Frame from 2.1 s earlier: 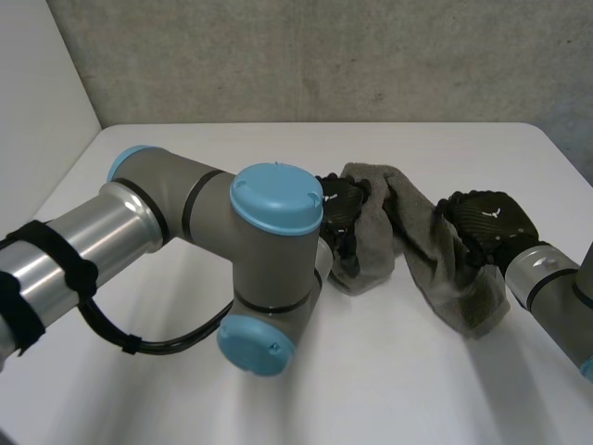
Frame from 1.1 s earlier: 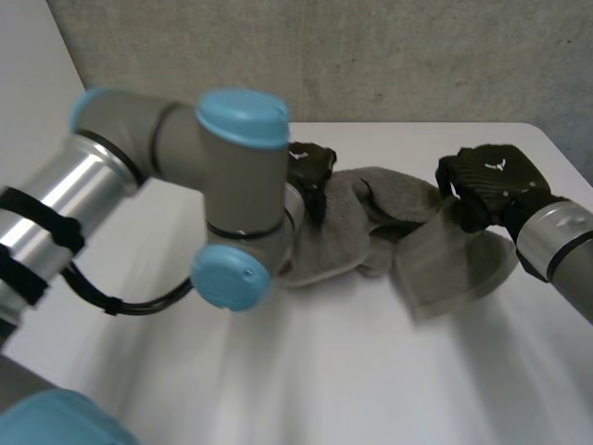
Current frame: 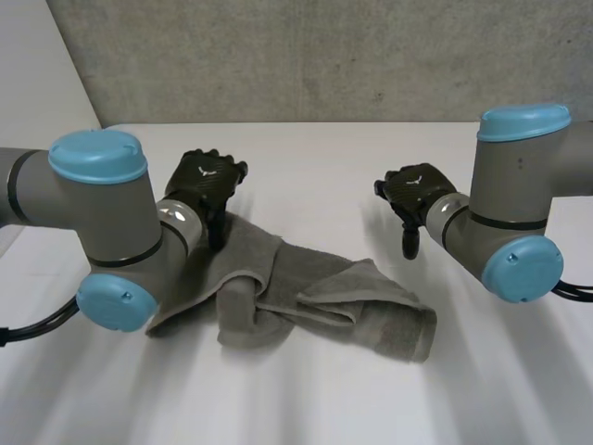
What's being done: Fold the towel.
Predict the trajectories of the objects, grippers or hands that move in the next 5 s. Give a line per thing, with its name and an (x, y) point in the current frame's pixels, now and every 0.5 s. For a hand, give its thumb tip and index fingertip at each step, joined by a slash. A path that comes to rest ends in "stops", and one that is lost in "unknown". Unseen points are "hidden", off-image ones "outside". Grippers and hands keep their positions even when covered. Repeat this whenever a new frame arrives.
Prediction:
grey towel: (290, 295) (296, 285) (301, 275) (306, 262) (305, 235) (304, 208) (305, 202) (306, 200) (307, 198) (312, 226) (313, 225)
left robot hand: (216, 247)/(243, 173) (198, 228)/(221, 170) (181, 210)/(198, 167) (163, 196)/(178, 166) (145, 201)/(163, 169) (126, 205)/(148, 173) (138, 207)/(160, 176) (158, 209)/(178, 179) (178, 210)/(197, 183) (176, 258)/(197, 231) (156, 276)/(177, 250)
right robot hand: (410, 255)/(379, 190) (399, 238)/(373, 188) (389, 221)/(366, 185) (391, 208)/(371, 184) (441, 212)/(420, 189) (491, 216)/(469, 193) (493, 214)/(469, 192) (483, 211)/(456, 190) (473, 208)/(444, 188) (499, 251)/(473, 222) (511, 250)/(485, 220)

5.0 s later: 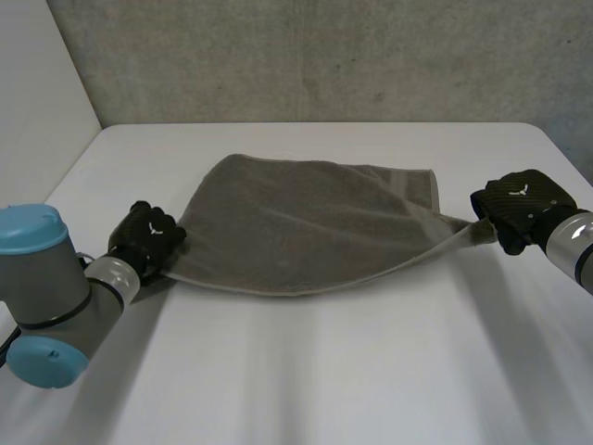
grey towel: (313, 225) (310, 170) (310, 185) (310, 200) (316, 224) (321, 251) (318, 250) (317, 247) (315, 251) (359, 255) (410, 265)
left robot hand: (156, 276)/(177, 250) (35, 67)/(51, 26) (69, 130)/(87, 92) (102, 192)/(124, 158) (104, 231)/(130, 195) (107, 229)/(132, 193) (148, 225)/(167, 194) (152, 233)/(174, 179) (148, 246)/(176, 157) (150, 256)/(177, 164) (146, 252)/(173, 156)
right robot hand: (511, 250)/(485, 220) (588, 57)/(567, 17) (557, 120)/(532, 84) (525, 183)/(497, 151) (536, 215)/(503, 182) (537, 216)/(506, 184) (490, 215)/(471, 189) (490, 242)/(464, 198) (492, 299)/(450, 228) (551, 278)/(524, 237) outside

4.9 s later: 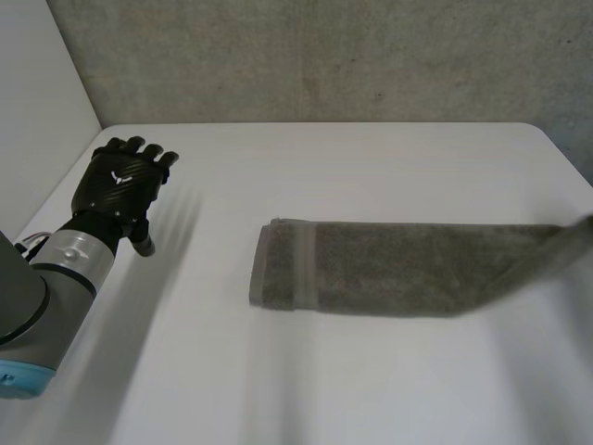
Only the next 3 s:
grey towel: (424, 265) (350, 264) (340, 266) (346, 266) (353, 265) (353, 266) (327, 271)
left robot hand: (146, 252)/(173, 157) (145, 249)/(171, 154) (147, 255)/(174, 159) (153, 255)/(178, 158) (158, 254)/(182, 156) (170, 251)/(193, 151) (210, 235)/(230, 129)
right robot hand: outside (293, 278)/(258, 242) (429, 316)/(386, 248) (441, 300)/(403, 240) (453, 284)/(419, 233) (449, 271)/(418, 222) (385, 272)/(347, 197)

